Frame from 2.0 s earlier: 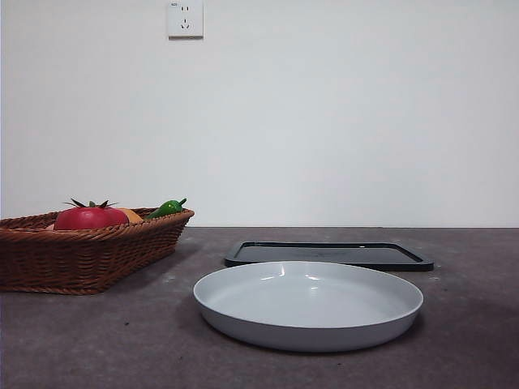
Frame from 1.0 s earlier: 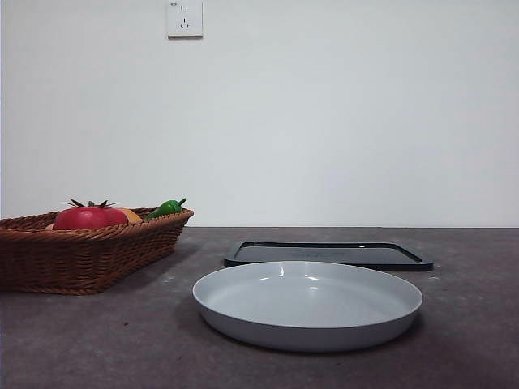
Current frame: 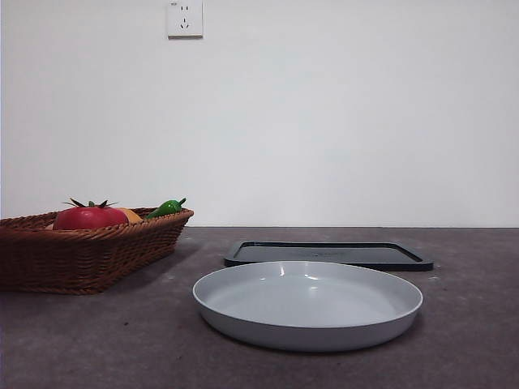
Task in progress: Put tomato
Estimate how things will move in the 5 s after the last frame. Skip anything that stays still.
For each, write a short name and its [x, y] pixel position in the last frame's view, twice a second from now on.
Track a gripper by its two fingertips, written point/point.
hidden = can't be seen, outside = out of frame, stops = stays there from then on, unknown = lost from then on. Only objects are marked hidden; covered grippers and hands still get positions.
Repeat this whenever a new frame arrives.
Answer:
red tomato: [91, 237] [91, 237] [91, 237] [91, 237] [91, 237] [90, 236] [98, 185] [223, 122] [291, 209] [296, 250] [298, 266]
left gripper: outside outside outside [45, 160]/[104, 146] [62, 206]/[118, 201] [69, 228]/[124, 225] [72, 176]/[128, 174] [198, 120]/[249, 99] [268, 201]/[323, 192] [272, 238]/[330, 236] [273, 209]/[331, 199]

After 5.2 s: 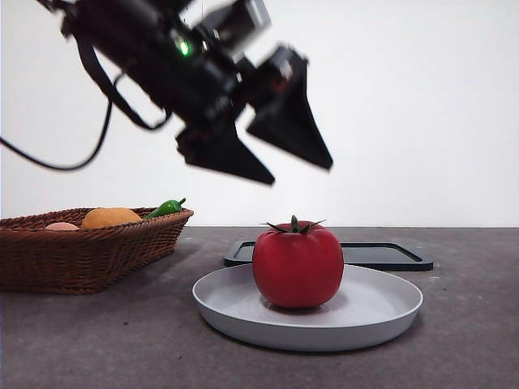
red tomato: [298, 266] [298, 266] [298, 266] [298, 266] [298, 266] [297, 254] [296, 221] [310, 161] [319, 218] [321, 231] [321, 232]
left gripper: [272, 182]/[330, 166] [138, 51]/[190, 9] [57, 43]/[106, 2] [36, 41]/[81, 0] stops
right gripper: outside outside [436, 35]/[466, 92] [341, 83]/[393, 129] [272, 193]/[335, 210] [256, 237]/[321, 236] [260, 226]/[319, 218] [281, 163]/[330, 163] [294, 223]/[337, 220] [294, 222]/[341, 222] [307, 136]/[362, 148]

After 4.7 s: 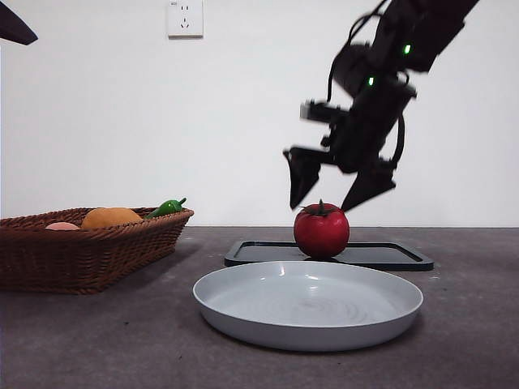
left gripper: [35, 41]/[80, 0] [35, 41]/[80, 0] [35, 41]/[80, 0] [35, 41]/[80, 0] [37, 30]/[81, 0] outside outside outside outside outside outside
right gripper: [293, 208]/[342, 211] [316, 92]/[374, 109] outside outside [507, 33]/[517, 85] [462, 5]/[493, 22] [454, 0]/[488, 11] stops

